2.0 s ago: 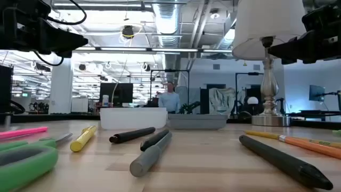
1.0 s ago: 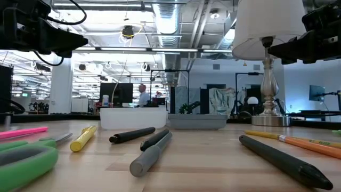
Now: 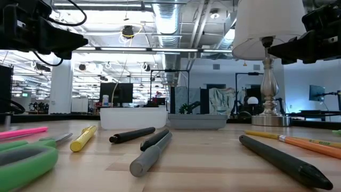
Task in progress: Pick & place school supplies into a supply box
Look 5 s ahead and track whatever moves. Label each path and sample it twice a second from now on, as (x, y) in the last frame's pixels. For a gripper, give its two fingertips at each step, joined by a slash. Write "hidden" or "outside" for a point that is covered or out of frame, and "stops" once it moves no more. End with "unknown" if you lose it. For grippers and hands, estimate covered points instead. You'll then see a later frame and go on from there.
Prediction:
robot's left gripper: (87, 42)/(83, 39) (87, 36)/(83, 32) (84, 9)/(80, 4) outside outside outside outside (114, 1)/outside (64, 47)/(58, 37) outside outside
robot's right gripper: (271, 51)/(268, 51) (271, 49)/(269, 50) (276, 11)/(273, 14) outside outside outside outside (213, 1)/(212, 3) (208, 11)/(207, 13) stops

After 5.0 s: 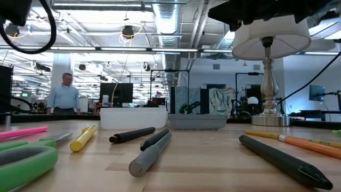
blue pen: hidden hidden (1, 129) (2, 129) (4, 129) (11, 119) (37, 110) (75, 105) (113, 99) (128, 97) hidden
pink pen: (15, 133) (15, 133) (15, 133) (18, 133) (22, 133) stops
robot's left gripper: outside outside outside outside outside outside (36, 76)/(35, 77) (119, 67)/(122, 67) (133, 94)/(135, 94) (131, 99)/(135, 98) (130, 95)/(134, 96)
robot's right gripper: (209, 12)/(208, 14) (209, 14)/(208, 16) (209, 14)/(208, 16) (210, 16)/(208, 17) (212, 25)/(211, 26) (212, 25)/(211, 27) (212, 25)/(211, 27) (214, 27)/(212, 29) (217, 26)/(215, 28) (217, 26)/(215, 28) (228, 46)/(227, 48)

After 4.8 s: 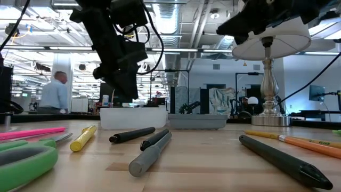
green pen: (338, 133) (338, 133) (338, 133) (338, 133) (338, 133) (338, 133) (338, 133) (337, 133) (325, 127) (306, 118) (261, 93)
robot's left gripper: (130, 98)/(136, 98) (128, 84)/(127, 88) (123, 63)/(122, 69) (122, 59)/(121, 64) (121, 59)/(120, 65) (120, 60)/(119, 66) (120, 60)/(119, 66) (119, 62)/(118, 67) (117, 65)/(115, 69) (115, 63)/(113, 68) (103, 64)/(101, 69)
robot's right gripper: (218, 30)/(217, 33) (243, 53)/(242, 56) (303, 99)/(305, 100) (339, 122)/outside outside outside outside outside outside (327, 131)/(327, 130) (267, 96)/(267, 96)

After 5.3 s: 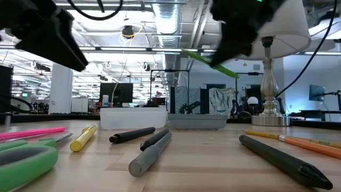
green pen: (211, 63) (162, 66) hidden hidden hidden hidden hidden hidden hidden hidden hidden
pink pen: (25, 133) (25, 133) (25, 133) (25, 133) (25, 133) (25, 133) (25, 133) (21, 133) (16, 132) (23, 132) (28, 132)
robot's left gripper: (87, 64)/(82, 69) (70, 52)/(64, 55) (70, 52)/(65, 54) (64, 58)/(58, 59) (54, 92)/(48, 92) (51, 120)/(50, 120) (37, 127)/(36, 125) (30, 143)/(29, 146) outside outside outside
robot's right gripper: (209, 65)/(210, 65) (159, 66)/(159, 66) (138, 87)/(140, 89) (142, 83)/(144, 86) (175, 56)/(176, 57) (221, 32)/(222, 32) (254, 21)/(255, 20) (268, 5)/(268, 4) stops

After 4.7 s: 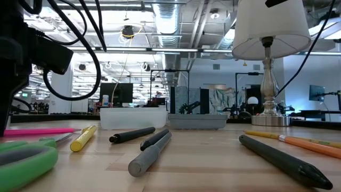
pink pen: (28, 132) (28, 132) (31, 128) (36, 121) (46, 104) (68, 93) (107, 91) (137, 93) (131, 108) hidden hidden
white plastic supply box: (134, 118) (134, 118) (134, 118) (134, 118) (134, 118) (134, 118) (134, 118) (131, 118) (118, 118) (105, 117) (101, 117)
gray plastic box lid: (197, 122) (197, 122) (197, 122) (197, 122) (197, 122) (197, 122) (197, 122) (195, 122) (185, 122) (173, 122) (169, 122)
robot's left gripper: outside (9, 142)/(9, 143) (31, 125)/(31, 125) (16, 126)/(16, 126) outside (81, 73)/(81, 73) (133, 78)/(133, 78) (141, 92)/(141, 92) (129, 109)/(131, 109) (103, 111)/(105, 112) (112, 112)/(114, 112)
robot's right gripper: (268, 5)/(268, 5) (268, 5)/(268, 5) (266, 7)/(266, 7) (259, 12)/(260, 11) (259, 12)/(260, 12) (259, 12)/(260, 12) (263, 28)/(264, 27) stops

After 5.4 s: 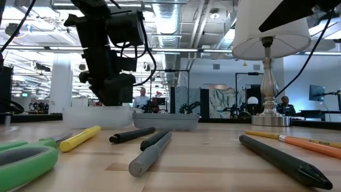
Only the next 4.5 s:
white plastic supply box: (97, 117) (97, 117) (97, 117) (97, 117) (97, 117) (97, 117) (102, 117) (142, 118) (161, 119) (172, 119)
gray plastic box lid: (166, 122) (166, 122) (166, 122) (166, 122) (166, 122) (166, 122) (170, 122) (198, 121) (209, 121) (213, 121)
robot's left gripper: (113, 110)/(115, 111) (113, 77)/(112, 78) (45, 52)/(38, 51) (15, 37)/(4, 34) (18, 42)/(9, 40) (50, 86)/(49, 87) (64, 119)/(64, 119) (114, 121)/(114, 121) (152, 112)/(152, 112) (171, 119)/(171, 119)
robot's right gripper: (260, 30)/(261, 30) (262, 60)/(262, 59) (264, 73)/(264, 74) outside outside outside outside outside outside outside

